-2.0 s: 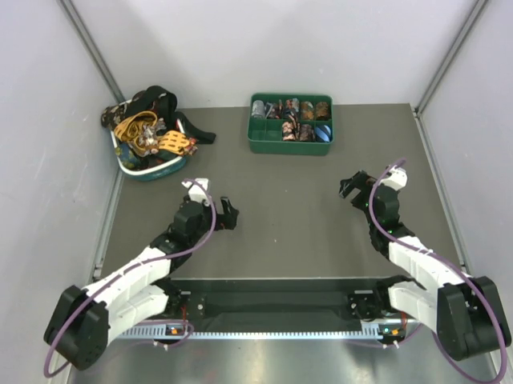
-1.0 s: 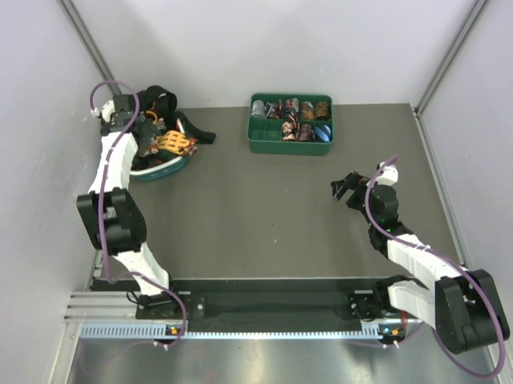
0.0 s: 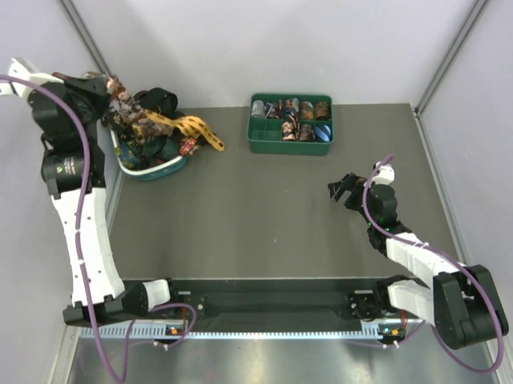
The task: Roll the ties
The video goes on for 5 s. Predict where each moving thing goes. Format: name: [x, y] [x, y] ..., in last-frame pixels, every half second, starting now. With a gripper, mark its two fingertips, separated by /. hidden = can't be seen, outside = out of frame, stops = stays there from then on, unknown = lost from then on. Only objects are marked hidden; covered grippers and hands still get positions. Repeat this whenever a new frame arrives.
brown floral tie: [127, 110] [132, 110] [161, 113] [190, 116] [259, 134] [320, 156] [327, 148] [332, 144] [335, 154] [339, 171] [338, 181]
yellow patterned tie: [178, 126] [174, 134] [171, 135] [169, 136] [165, 137] stops
robot's left gripper: [99, 79]/[99, 78] [47, 56]/[47, 56] [69, 74]/[69, 74] [147, 62]/[147, 62] [260, 72]/[260, 72] [322, 89]/[322, 89] [334, 88]/[335, 88] [335, 80]/[335, 80] [322, 91]/[323, 90] [281, 191]/[281, 191] [280, 213]/[280, 213]
robot's right gripper: [331, 184]/[353, 190] [328, 184]/[350, 189] [327, 184]/[349, 188] [311, 189]/[329, 181] [298, 202]/[312, 186] [304, 194]/[322, 179] [311, 188]/[332, 179] [304, 191]/[320, 183] [329, 178]/[330, 178] [371, 158]/[373, 159] [372, 140]/[391, 145]

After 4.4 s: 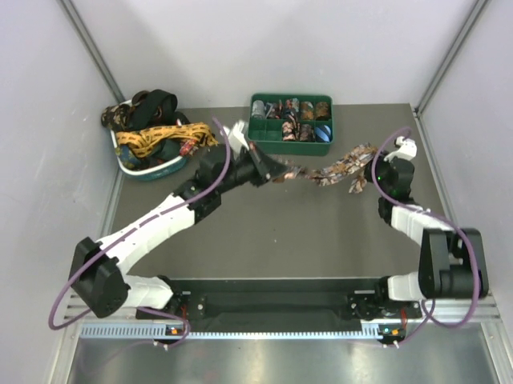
brown floral tie: [339, 168] [338, 178] [337, 188] [337, 192] [337, 192] [337, 192] [334, 188] [333, 188] [334, 189] [332, 192] [331, 194]
robot's left gripper: [290, 167]/[290, 167] [278, 208]/[278, 208] [285, 228]/[286, 228] [273, 235]/[282, 236] [248, 224]/[271, 225] [252, 207]/[275, 205] [266, 201]/[285, 199] [278, 206]/[278, 206] [275, 214]/[277, 216] [266, 231]/[278, 253] [238, 228]/[261, 231]
robot's right gripper: [367, 161]/[369, 162] [374, 140]/[386, 143] [389, 150]/[408, 160] [396, 136]/[413, 151] [369, 145]/[384, 159] [364, 165]/[372, 176] [368, 158]/[370, 160] [369, 158]/[369, 159] [370, 158]/[370, 158] [367, 151]/[371, 159] [370, 157]/[377, 167]

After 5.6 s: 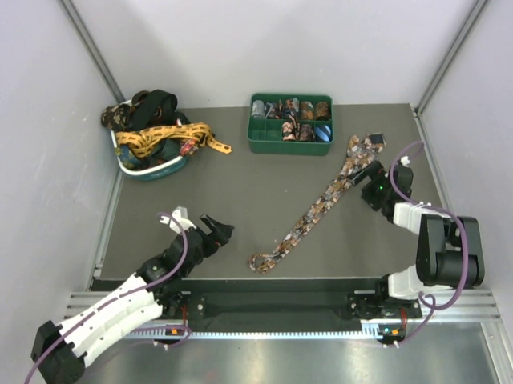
brown floral tie: [331, 194] [331, 194] [331, 194] [330, 196] [330, 196] [330, 196] [330, 196] [330, 196] [330, 188] [337, 173] [339, 170]
robot's left gripper: [215, 239]/[232, 227] [240, 259]/[256, 248] [260, 258]/[261, 258] [260, 269]/[279, 270] [249, 253]/[275, 260] [259, 245]/[284, 264] [272, 248]/[294, 268] [272, 255]/[287, 266] [271, 253]/[284, 264] [273, 231]/[286, 239] [261, 217]/[285, 231]
robot's right gripper: [348, 177]/[362, 195] [344, 175]/[363, 190] [345, 176]/[365, 190] [336, 181]/[357, 194] [335, 183]/[357, 195] [334, 185]/[356, 197] [333, 183]/[355, 195] [324, 181]/[346, 193] [329, 175]/[342, 182] [341, 161]/[351, 167] [339, 157]/[361, 169]

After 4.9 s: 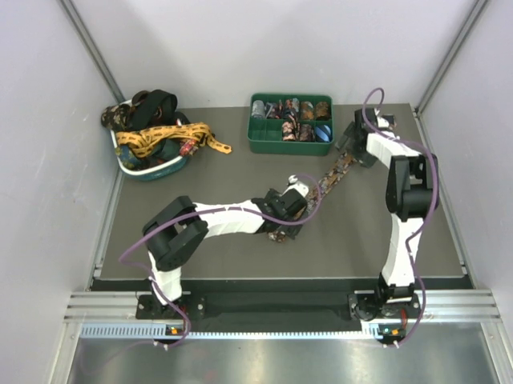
robot's left gripper: [269, 215]/[292, 228] [251, 215]/[278, 224] [217, 216]/[246, 217] [199, 216]/[227, 211] [205, 222]/[232, 219] [213, 221]/[238, 220] [226, 224]/[250, 228] [237, 224]/[259, 233] [248, 224]/[266, 239] [261, 224]/[275, 239] [265, 226]/[275, 237]
robot's right gripper: [340, 152]/[361, 165] [317, 164]/[340, 169] [285, 222]/[303, 214] [263, 232]/[279, 220] [266, 238]/[276, 231] [270, 239]/[272, 238] [270, 238]/[271, 238] [270, 240]/[272, 240] [271, 235]/[272, 235] [276, 234]/[277, 234] [278, 231]/[279, 232]

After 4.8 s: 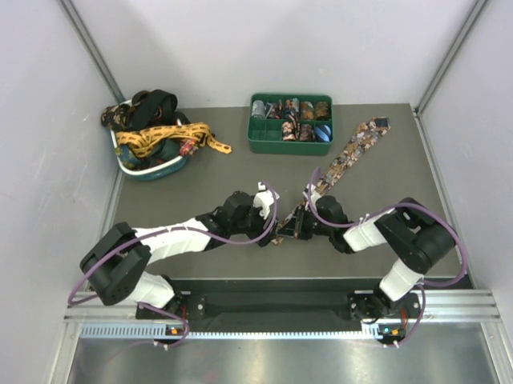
robot's left gripper: [264, 222]/[277, 236] [268, 231]/[275, 238] [272, 233]/[277, 238] [274, 233]/[278, 237] [269, 228]/[279, 239] [249, 206]/[272, 221] [248, 208]/[272, 221] [271, 221]/[289, 237] [275, 223]/[288, 236] [281, 224]/[289, 231] [283, 225]/[290, 231]
robot's right gripper: [278, 231]/[279, 231] [277, 231]/[278, 231] [278, 229]/[281, 229] [284, 228]/[288, 228] [288, 226]/[296, 226] [290, 220]/[300, 220] [292, 221]/[301, 221] [300, 215]/[309, 216] [304, 217]/[313, 217] [306, 218]/[315, 218] [310, 229]/[318, 228]

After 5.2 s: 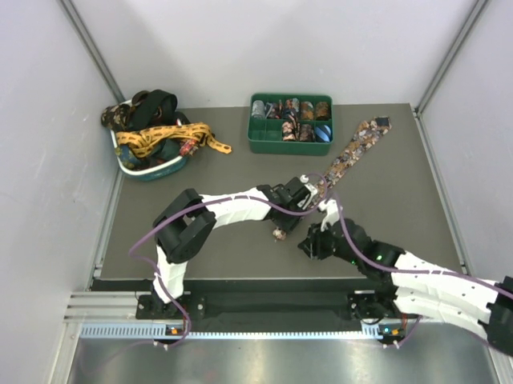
robot's left gripper: [283, 225]/[290, 231] [285, 227]/[291, 232] [285, 228]/[291, 233] [284, 230]/[290, 235] [284, 230]/[289, 235] [284, 230]/[289, 235] [284, 230]/[290, 236] [289, 208]/[307, 222] [242, 179]/[265, 182] [221, 194]/[244, 191] [229, 200]/[250, 199]
robot's right gripper: [299, 244]/[307, 241] [266, 259]/[276, 245] [269, 249]/[276, 232] [278, 241]/[281, 226] [279, 238]/[281, 225] [282, 236]/[284, 227] [285, 232]/[285, 230] [285, 234]/[286, 232] [280, 235]/[281, 232] [273, 229]/[275, 227] [275, 227]/[277, 226]

